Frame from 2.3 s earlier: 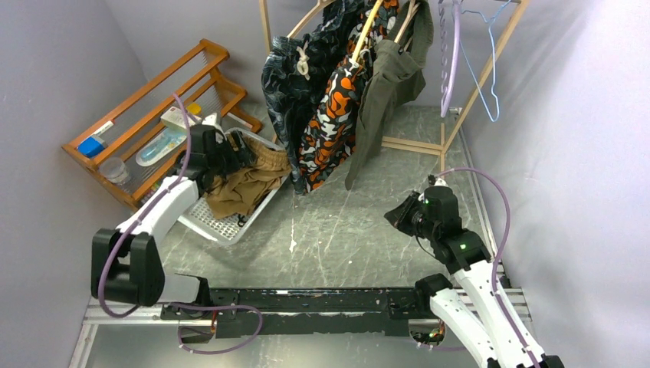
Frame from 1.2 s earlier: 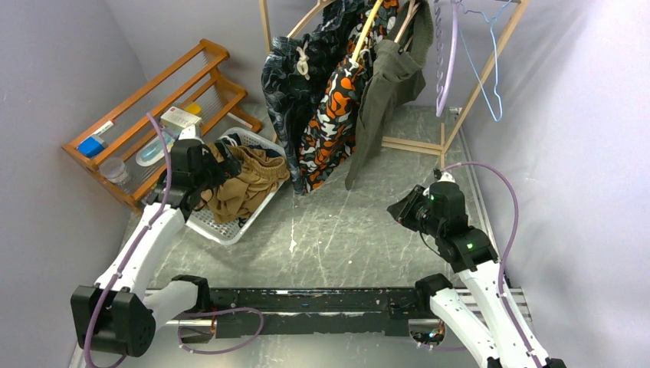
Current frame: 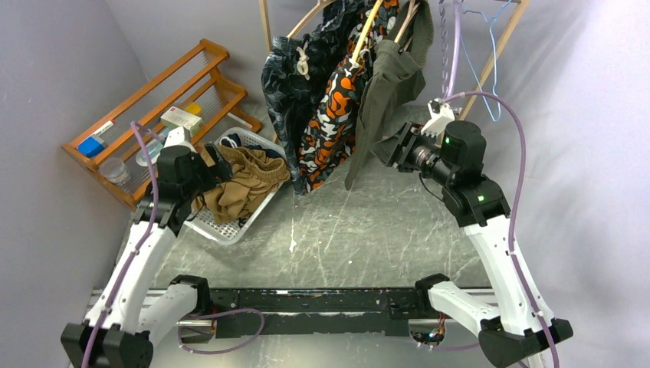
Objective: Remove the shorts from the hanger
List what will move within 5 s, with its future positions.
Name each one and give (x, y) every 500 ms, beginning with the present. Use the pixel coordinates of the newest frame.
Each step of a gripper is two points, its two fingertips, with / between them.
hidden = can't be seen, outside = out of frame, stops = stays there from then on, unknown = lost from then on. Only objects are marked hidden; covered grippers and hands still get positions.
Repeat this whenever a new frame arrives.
olive green shorts: (390, 81) (390, 81) (390, 81) (390, 82) (391, 84) (395, 84) (398, 85) (401, 85) (406, 89) (408, 111) (403, 154)
light wooden hanger: (408, 22) (408, 22) (408, 22) (408, 22) (409, 22) (411, 22) (413, 22) (416, 22) (422, 26) (421, 54) (410, 107)
robot's left gripper: (202, 177)/(230, 165) (193, 187)/(222, 177) stops
robot's right gripper: (370, 146)/(382, 148) (366, 116)/(386, 121) (366, 108)/(398, 115) (375, 65)/(404, 77) (377, 56)/(395, 63) (390, 59)/(406, 64) (404, 63)/(409, 65) (412, 62)/(418, 63) (418, 65)/(423, 66) (419, 87)/(424, 88) (414, 135)/(419, 135)

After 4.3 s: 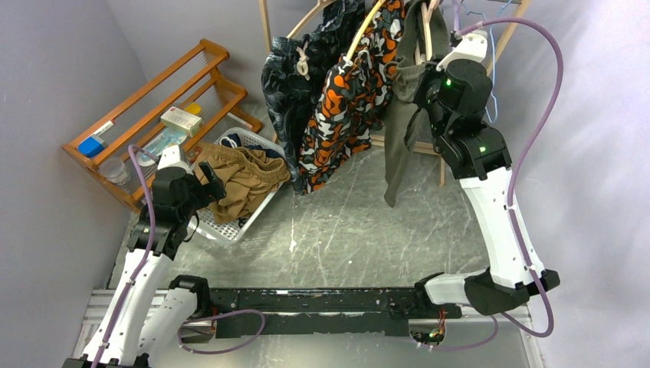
olive green shorts: (409, 94) (405, 137) (401, 180) (384, 206) (353, 218) (341, 224) (343, 228) (342, 241) stops
light wooden hanger: (426, 33) (414, 86) (403, 140) (380, 171) (345, 184) (328, 192) (325, 196) (327, 206) (325, 210) (325, 210) (327, 204)
robot's left gripper: (192, 192)/(221, 181) (192, 192)/(221, 181) (194, 192)/(223, 182) (203, 190)/(228, 181) (242, 181)/(260, 178) (282, 187)/(299, 192) (282, 186)/(288, 186) (288, 196)/(289, 196) (286, 199)/(287, 199) stops
robot's right gripper: (422, 75)/(428, 76) (415, 118)/(420, 118) (411, 177)/(415, 176) (393, 206)/(397, 205) (378, 218)/(380, 215) (365, 217)/(367, 215) (364, 224)/(365, 222) (355, 232)/(368, 226) (351, 212)/(370, 211) (341, 189)/(355, 199) (344, 180)/(344, 180)

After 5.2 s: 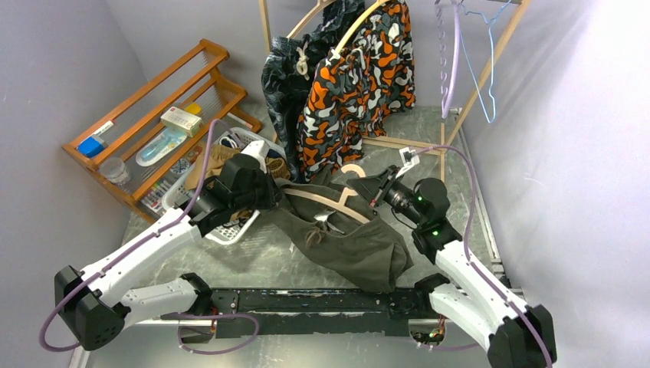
light wooden hanger: (328, 201) (330, 211) (328, 214) (354, 191) (351, 192) (345, 200) (347, 206) (345, 207) (329, 204) (304, 194) (286, 179)
robot's left gripper: (282, 195)/(283, 195) (276, 193)/(277, 193) (270, 194)/(271, 193) (297, 201)/(298, 201) (301, 207)/(319, 209) (315, 200)/(331, 198) (338, 203)/(349, 197) (343, 200)/(352, 193) (330, 195)/(336, 190) (281, 170)/(288, 164) (256, 150)/(263, 144)
robot's right gripper: (349, 180)/(350, 180) (361, 205)/(361, 204) (362, 222)/(362, 221) (386, 199)/(386, 198) (389, 194)/(390, 193) (369, 199)/(370, 198) (369, 200)/(369, 199) (366, 202)/(366, 202) (362, 208)/(370, 198) (359, 215)/(372, 199) (351, 223)/(362, 206)

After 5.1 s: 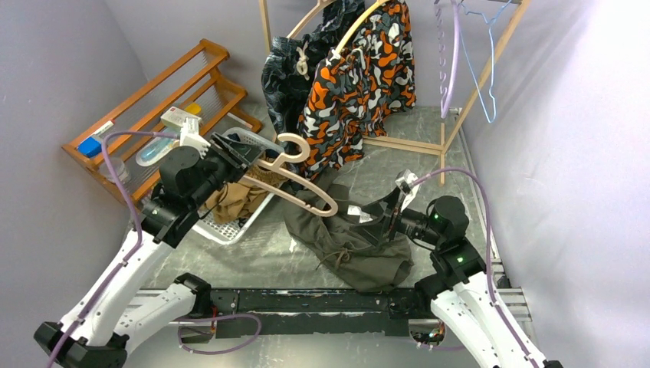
light wooden hanger: (283, 176) (291, 185) (292, 186) (301, 174) (347, 151) (421, 117) (450, 103) (455, 94) (448, 84) (440, 76) (432, 58)
robot's left gripper: (258, 153)/(263, 146) (273, 161)/(273, 153) (273, 169)/(273, 161) (268, 168)/(272, 153) (233, 170)/(246, 162) (237, 172)/(251, 161) (243, 176)/(258, 164) (246, 178)/(261, 165) (249, 181)/(264, 168) stops
robot's right gripper: (350, 226)/(361, 208) (344, 227)/(352, 214) (346, 221)/(348, 219) (359, 214)/(360, 214) (402, 219)/(402, 218) (446, 200)/(447, 199) (467, 184)/(468, 185) (459, 163)/(460, 164) (451, 145)/(452, 145) (446, 135)/(447, 136) (440, 102)/(441, 103)

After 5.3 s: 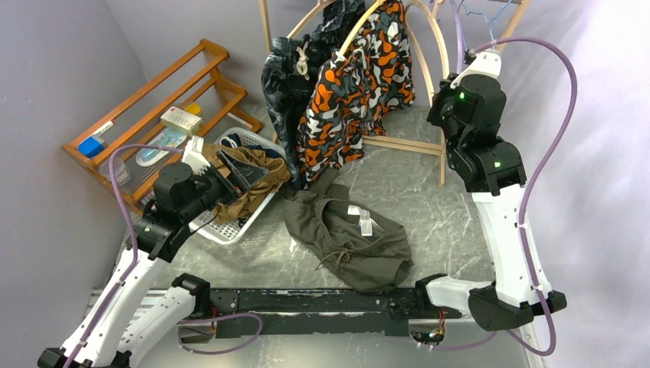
light wooden hanger: (428, 48) (436, 44) (451, 43) (467, 43) (460, 46) (464, 49) stops
robot's left gripper: (252, 183)/(267, 170) (253, 183)/(267, 170) (253, 183)/(268, 170) (253, 185)/(268, 172) (253, 185)/(269, 172) (254, 185)/(270, 173) (261, 193)/(277, 181) (294, 220)/(312, 215) (316, 239)/(336, 234) (329, 240)/(347, 231) (323, 243)/(342, 230)
robot's right gripper: (438, 96)/(440, 96) (436, 95)/(437, 95) (452, 99)/(454, 100) (467, 101)/(468, 101) (453, 103)/(472, 108) (456, 126)/(486, 135) (397, 192)/(416, 193) (399, 213)/(421, 233) (392, 235)/(396, 238) (363, 243)/(363, 244) (340, 285)/(340, 285)

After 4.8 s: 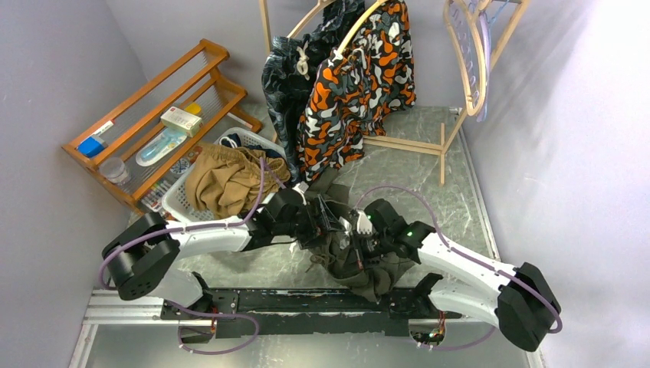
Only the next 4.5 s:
olive green shorts: (352, 244) (352, 246) (352, 246) (353, 245) (353, 245) (342, 237) (312, 218) (284, 189) (261, 190) (239, 192)
robot's left gripper: (326, 242)/(345, 230) (322, 246)/(342, 235) (328, 241)/(350, 233) (339, 246)/(366, 248) (338, 248)/(362, 257) (341, 247)/(342, 247) (299, 196)/(302, 197) (252, 165)/(255, 165) (197, 136)/(200, 135) (191, 162)/(194, 162)
robot's right gripper: (342, 273)/(343, 273) (332, 276)/(343, 272) (363, 227)/(384, 232) (403, 219)/(421, 234) (414, 217)/(430, 234) (414, 215)/(430, 233) (415, 215)/(431, 233) (413, 216)/(430, 234) (411, 216)/(427, 233) (407, 217)/(424, 233)

